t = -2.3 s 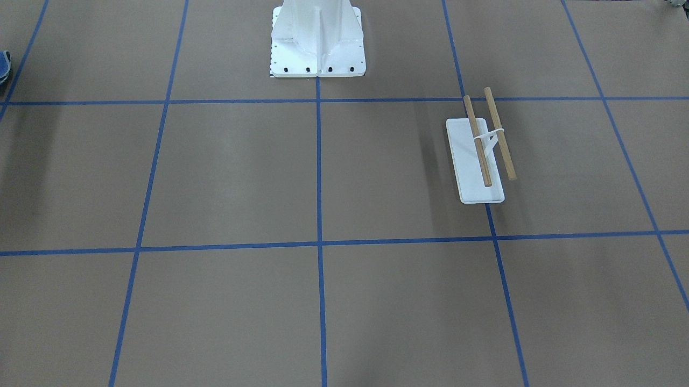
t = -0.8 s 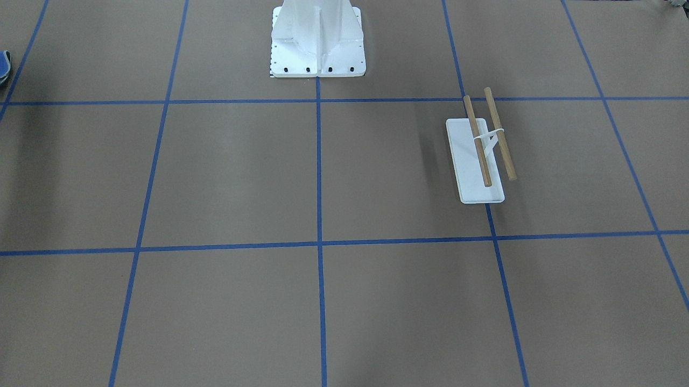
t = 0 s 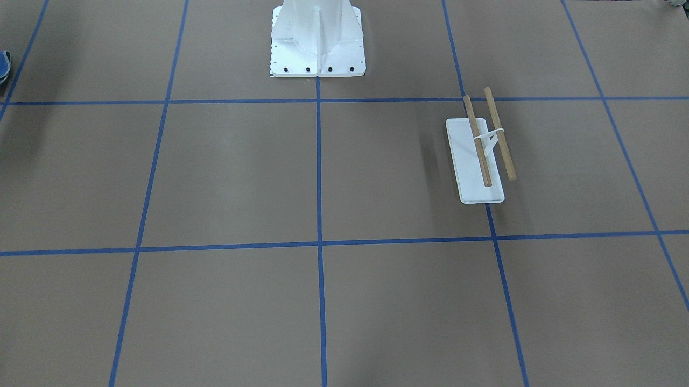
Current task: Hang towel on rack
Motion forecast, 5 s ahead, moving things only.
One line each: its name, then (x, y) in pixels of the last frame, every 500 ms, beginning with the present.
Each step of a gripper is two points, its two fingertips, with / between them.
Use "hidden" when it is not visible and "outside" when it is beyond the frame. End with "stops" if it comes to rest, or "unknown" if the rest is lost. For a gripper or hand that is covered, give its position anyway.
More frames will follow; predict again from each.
blue towel: (3, 67) (3, 67) (3, 67) (3, 67) (3, 67) (3, 67) (3, 67) (2, 68) (2, 71) (3, 90) (10, 153)

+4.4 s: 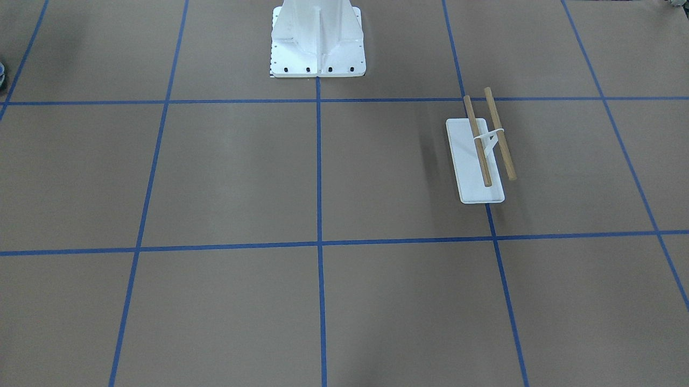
blue towel: (1, 74) (8, 137) (15, 200) (64, 227) (162, 212) (249, 196) (296, 179) (342, 162) (348, 162) stops
robot's left gripper: outside outside outside outside outside/(670, 139) (626, 160)/(589, 140) (539, 156)/(514, 149) (435, 154)/(419, 165) (388, 144)/(378, 162) (365, 131)/(355, 151) (353, 129)/(345, 147)
robot's right gripper: outside outside outside outside (117, 199)/(115, 200) (242, 166)/(242, 167) (311, 135)/(310, 136) (331, 124)/(330, 125) (338, 121)/(337, 122) stops

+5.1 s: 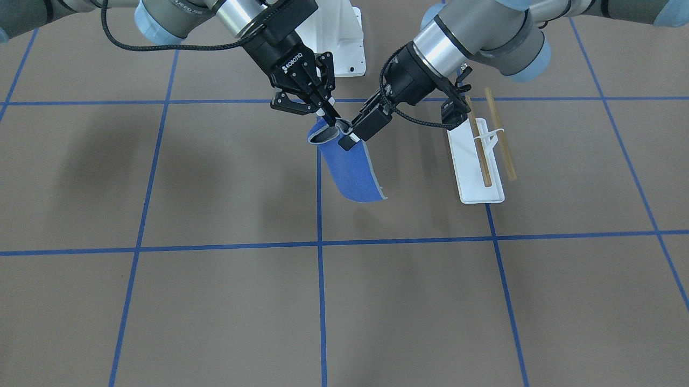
blue towel: (349, 162) (349, 164) (355, 164) (374, 161) (393, 157) (415, 158) (438, 160) (462, 163) (479, 166) (493, 169) (505, 173)
robot's left gripper: (352, 130)/(344, 146) (345, 140)/(345, 141) (347, 140)/(347, 141) (362, 148)/(362, 149) (389, 136)/(388, 137) (430, 122)/(429, 122) (472, 127)/(471, 126) (475, 130)/(474, 129) (492, 133)/(491, 132) (522, 146)/(521, 145) (543, 162)/(541, 161)
robot's right gripper: (338, 123)/(337, 124) (338, 122)/(337, 123) (338, 118)/(337, 120) (336, 93)/(310, 118) (303, 113)/(259, 145) (256, 155)/(207, 182) (225, 189)/(174, 213) (209, 195)/(157, 220) (197, 197)/(144, 221) (182, 205)/(129, 227) (180, 206)/(127, 228)

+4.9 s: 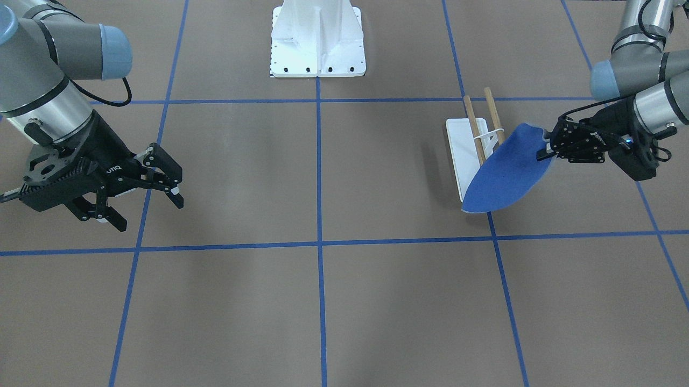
blue towel: (506, 172) (502, 178) (497, 184) stops
robot's left gripper: (542, 161)/(541, 160) (554, 170)/(538, 158) (571, 175)/(543, 155) (618, 198)/(582, 185) outside outside outside outside outside outside outside
robot's right gripper: (180, 206)/(127, 228) (180, 206)/(127, 228) (170, 210)/(116, 231) (73, 232)/(9, 252) outside outside outside outside stops

